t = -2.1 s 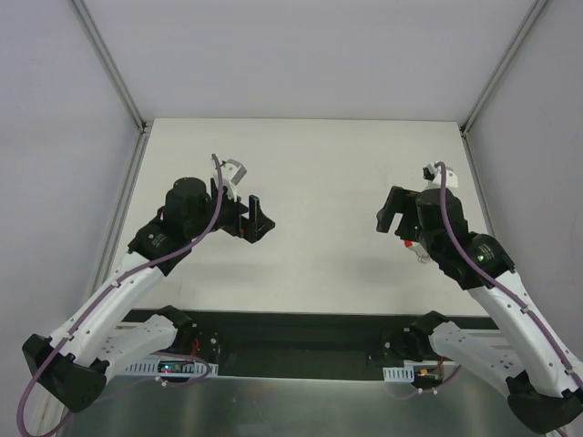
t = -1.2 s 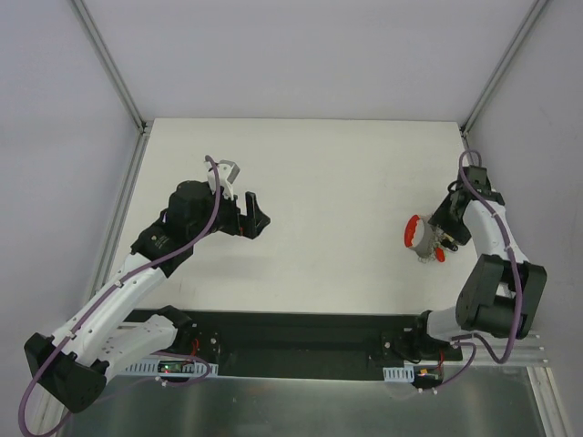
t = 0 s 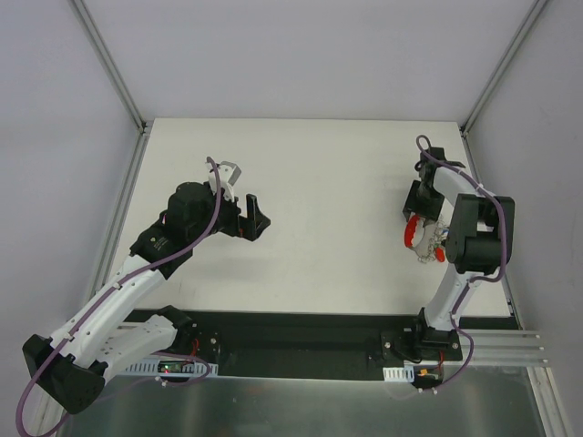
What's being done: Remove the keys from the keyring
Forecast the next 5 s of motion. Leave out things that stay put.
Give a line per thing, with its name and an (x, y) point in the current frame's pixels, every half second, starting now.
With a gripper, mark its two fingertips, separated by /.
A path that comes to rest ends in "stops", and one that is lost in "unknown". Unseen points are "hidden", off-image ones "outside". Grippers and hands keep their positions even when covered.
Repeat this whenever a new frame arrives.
metal key holder with red handle and tagged keys: (425, 239) (424, 237) (379, 243) (345, 244) (320, 243) (317, 235) (317, 226) (308, 239) (303, 253) (303, 258) (303, 259)
robot's left gripper: (242, 209)/(269, 219) (244, 210)/(270, 221) (251, 220)/(275, 225) (268, 246)/(289, 249) (289, 246)/(308, 250) (307, 248)/(307, 248) (307, 234)/(307, 234) (294, 246)/(294, 246) (287, 263)/(287, 263) stops
robot's right gripper: (409, 220)/(423, 224) (407, 222)/(413, 224) (356, 233)/(362, 234) (314, 230)/(319, 232) (301, 229)/(306, 231) (300, 224)/(307, 227) (336, 202)/(354, 198) (343, 234)/(356, 222) (335, 256)/(342, 241) (320, 263)/(325, 248) (322, 259)/(326, 250)

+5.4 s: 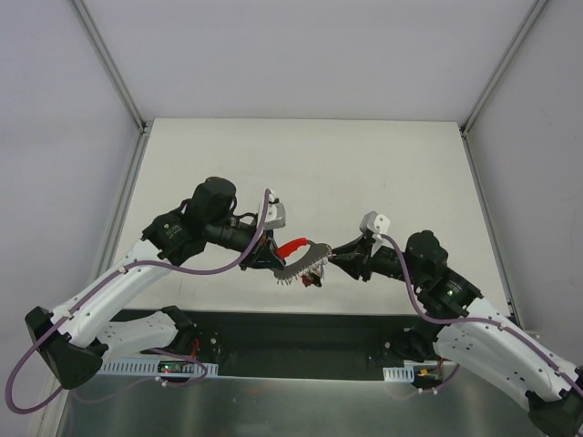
metal key holder with red handle and tagged keys: (302, 260) (303, 259) (302, 259) (298, 252) (291, 249) (285, 245) (284, 246) (285, 245) (289, 245) (295, 247) (301, 249)
robot's left gripper: (287, 264)/(287, 264) (288, 261)/(288, 261) (287, 261)/(287, 261) (286, 255)/(286, 255) (277, 254)/(277, 254) (271, 249)/(271, 249) (272, 250)/(272, 250) (273, 248)/(273, 248) (274, 250)/(274, 250) (276, 252)/(276, 252) (284, 257)/(284, 257)
robot's right gripper: (328, 258)/(330, 252) (323, 264)/(328, 252) (322, 258)/(325, 252) (313, 260)/(318, 249) (307, 256)/(311, 248) (307, 254)/(311, 245) (305, 249)/(309, 242) (304, 246)/(308, 239) (300, 247)/(305, 237) (308, 246)/(309, 244) (323, 249)/(323, 249)

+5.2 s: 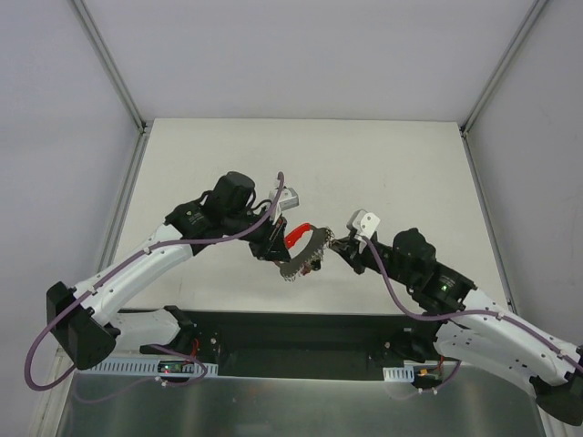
metal key holder with red handle and tagged keys: (304, 250) (314, 257) (322, 259) (324, 258) (323, 253) (323, 247) (327, 254) (326, 259) (322, 256) (328, 261) (320, 250)
robot's left gripper: (291, 256)/(292, 257) (289, 243)/(294, 257) (307, 230)/(306, 248) (318, 237)/(314, 255) (331, 245)/(328, 260) (336, 240)/(335, 254) (326, 238)/(326, 253) (328, 236)/(328, 251) (329, 236)/(329, 249) (333, 240)/(333, 254) (322, 235)/(324, 248)
robot's right gripper: (329, 244)/(329, 244) (336, 241)/(336, 241) (333, 244)/(333, 244) (335, 233)/(335, 232) (334, 230)/(334, 230) (336, 225)/(336, 225) (335, 228)/(335, 228) stops

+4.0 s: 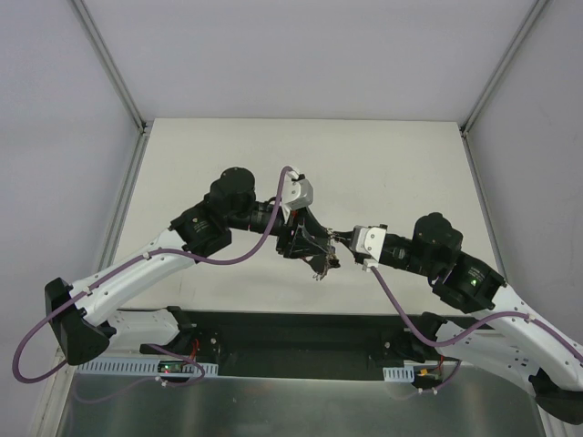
metal key holder with red handle and tagged keys: (322, 256) (329, 261) (319, 250) (323, 256) (327, 263) (332, 270) (335, 277) (327, 273) stops
robot's left gripper: (329, 236)/(329, 250) (333, 240)/(333, 254) (320, 235)/(323, 248) (308, 247)/(312, 261) (319, 250)/(321, 265) (319, 254)/(320, 270) (318, 251)/(317, 268) (327, 263)/(324, 275) (328, 262)/(325, 276) (332, 258)/(329, 272) (335, 252)/(334, 267)
robot's right gripper: (332, 235)/(332, 234) (331, 234)/(331, 234) (332, 233)/(332, 233) (337, 258)/(337, 258) (322, 268)/(322, 268) (339, 270)/(339, 270) (350, 262)/(350, 262) (343, 253)/(343, 253) (340, 255)/(340, 255) (336, 253)/(336, 253) (336, 253)/(336, 253)

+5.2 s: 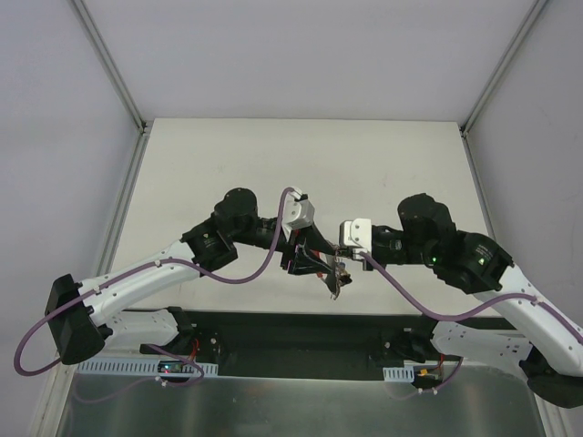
metal key holder with red handle and tagged keys: (333, 273) (332, 275) (332, 279) (336, 273) (336, 269) (332, 262) (340, 259) (338, 267) (297, 287) (286, 292) (286, 292)
robot's left gripper: (336, 251)/(334, 266) (337, 253)/(336, 265) (338, 256)/(338, 256) (339, 250)/(339, 250) (337, 245)/(337, 245) (335, 239)/(335, 239) (336, 240)/(336, 240) (340, 240)/(340, 240) (337, 237)/(337, 237) (245, 211)/(272, 213) (219, 230)/(248, 223)
robot's right gripper: (336, 253)/(336, 252) (335, 254)/(335, 254) (335, 256)/(335, 256) (337, 252)/(337, 250) (339, 247)/(339, 247) (340, 248)/(340, 248) (338, 248)/(338, 246) (330, 256)/(331, 249) (336, 242)/(339, 236) (325, 268)/(333, 261) (310, 291)/(315, 281)

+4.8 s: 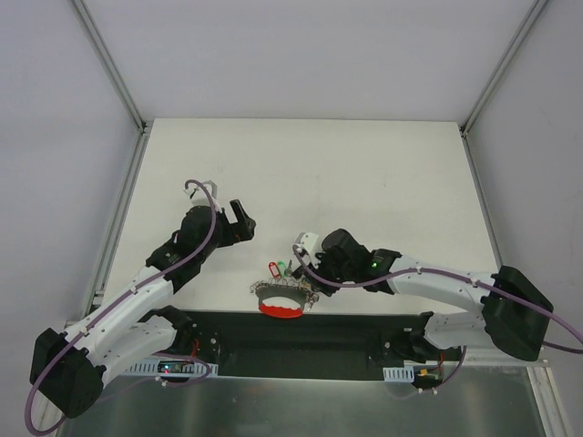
metal key holder with red handle and tagged keys: (286, 292) (285, 292) (282, 287) (290, 269) (293, 259) (291, 260) (290, 259) (294, 248) (294, 216) (301, 190) (312, 190)
robot's left gripper: (224, 226)/(252, 221) (214, 236)/(242, 224) (210, 247)/(235, 233) (223, 253)/(246, 240) (255, 268)/(275, 254) (266, 280)/(282, 265) (278, 276)/(284, 270) (289, 251)/(289, 251) (291, 224)/(291, 224) (289, 200)/(289, 200) (301, 199)/(301, 199)
robot's right gripper: (312, 287)/(317, 277) (306, 293)/(309, 285) (305, 277)/(305, 277) (322, 262)/(322, 262) (309, 262)/(309, 262) (306, 264)/(306, 264) (304, 264)/(304, 264) (308, 246)/(319, 240) (317, 253)/(329, 241) (313, 246)/(322, 233) (313, 248)/(320, 236)

